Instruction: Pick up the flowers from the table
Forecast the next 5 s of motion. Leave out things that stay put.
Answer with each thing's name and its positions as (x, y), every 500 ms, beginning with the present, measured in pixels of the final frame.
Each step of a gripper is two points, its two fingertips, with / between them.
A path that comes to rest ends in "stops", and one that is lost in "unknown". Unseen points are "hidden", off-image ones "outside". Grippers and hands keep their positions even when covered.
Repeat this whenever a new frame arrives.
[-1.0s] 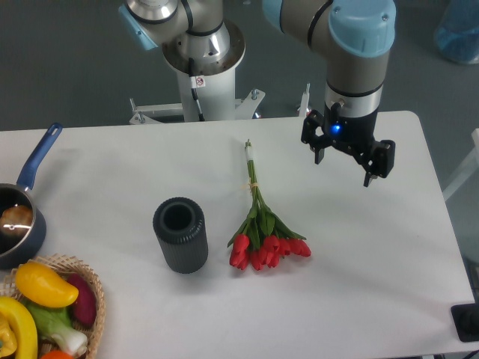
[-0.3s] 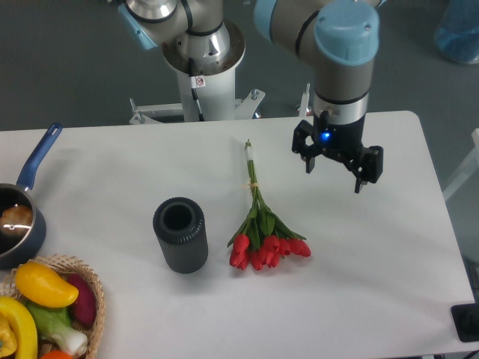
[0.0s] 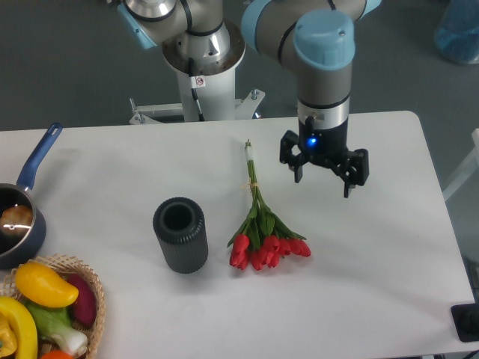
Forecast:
red tulip bouquet: (264, 223) (264, 223) (264, 223) (264, 223) (264, 223) (264, 223) (263, 220) (264, 219) (269, 218) (278, 209) (284, 197)
gripper: (345, 193)/(301, 179) (335, 222)/(288, 217) (328, 257)/(285, 256) (315, 266)/(274, 266) (300, 267)/(260, 265) (286, 260)/(248, 257) (282, 256)/(255, 253) (270, 255)/(268, 255) (274, 251)/(274, 251) (284, 226)/(284, 226) (286, 194)/(286, 194)

